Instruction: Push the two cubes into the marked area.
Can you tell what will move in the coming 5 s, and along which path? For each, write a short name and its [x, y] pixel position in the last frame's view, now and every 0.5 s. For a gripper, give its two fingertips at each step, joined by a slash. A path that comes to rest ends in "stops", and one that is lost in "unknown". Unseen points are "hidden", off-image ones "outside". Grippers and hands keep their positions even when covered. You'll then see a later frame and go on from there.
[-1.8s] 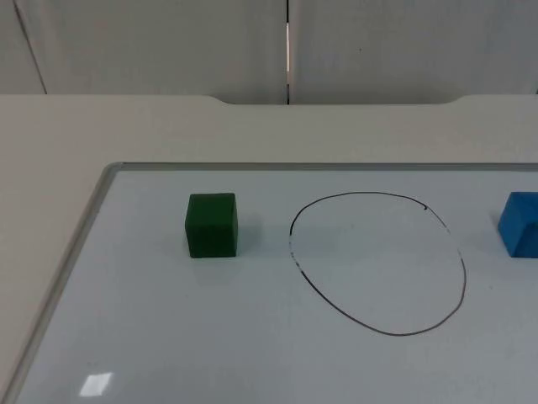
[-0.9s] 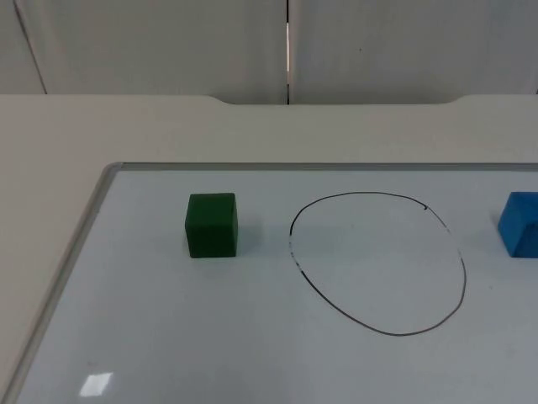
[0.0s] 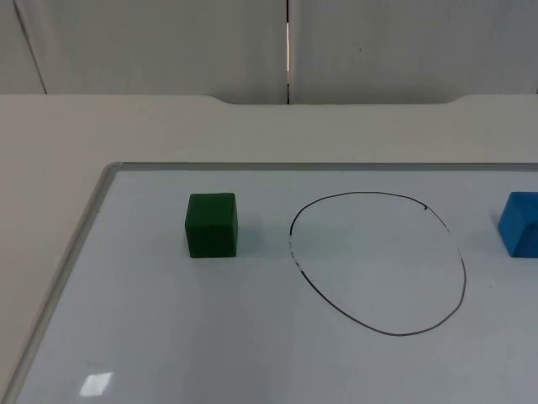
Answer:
green cube: [212, 225] [212, 225] [212, 225] [212, 225] [212, 225] [212, 225] [212, 225] [214, 225] [221, 226] [237, 227] [251, 228]
robot's left gripper: outside [17, 117]/[34, 112] [57, 121]/[63, 119] [94, 153]/[94, 153] [141, 185]/[141, 185] [156, 195]/[156, 195] [164, 227]/[164, 227] [190, 230]/[190, 230] [197, 231]/[197, 231] [219, 226]/[219, 226] [223, 226]/[223, 226]

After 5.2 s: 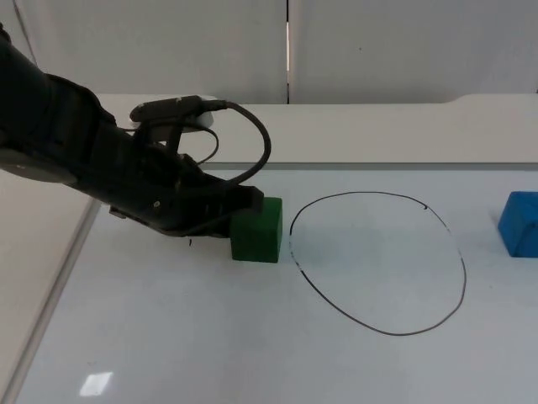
green cube: [256, 229] [256, 229] [277, 232] [296, 237] [314, 240] [331, 243] [345, 245] [349, 245] stops
robot's left gripper: [232, 230]/[232, 230] [231, 230]/[231, 230] [256, 238]/[256, 238] [273, 239]/[273, 239] [285, 241]/[285, 241] [297, 246]/[297, 246] [322, 243]/[322, 243] [308, 239]/[308, 239] [254, 120]/[254, 120] [232, 8]/[232, 8] outside

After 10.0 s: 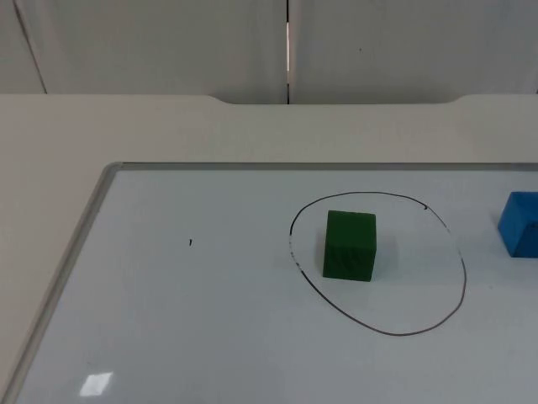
blue cube: [531, 225] [531, 225] [531, 225] [531, 225] [531, 225] [531, 225] [522, 225] [508, 226] [498, 227] [480, 230] [451, 234]
robot's right gripper: outside outside outside outside outside outside outside outside outside outside [526, 232]/[526, 232]

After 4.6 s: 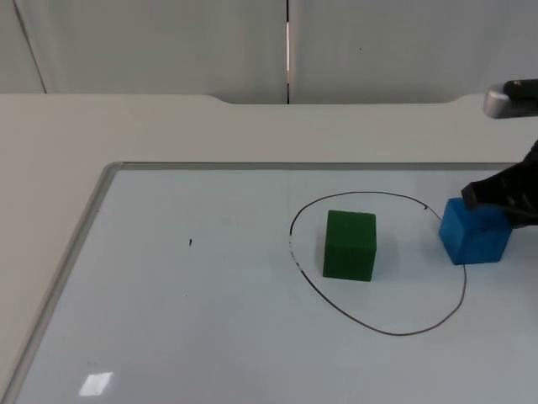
blue cube: [476, 231] [445, 235] [426, 237] stops
robot's right gripper: outside [514, 235]/[514, 235] [492, 230]/[492, 230] [489, 229]/[489, 229] [490, 229]/[490, 229] outside outside stops

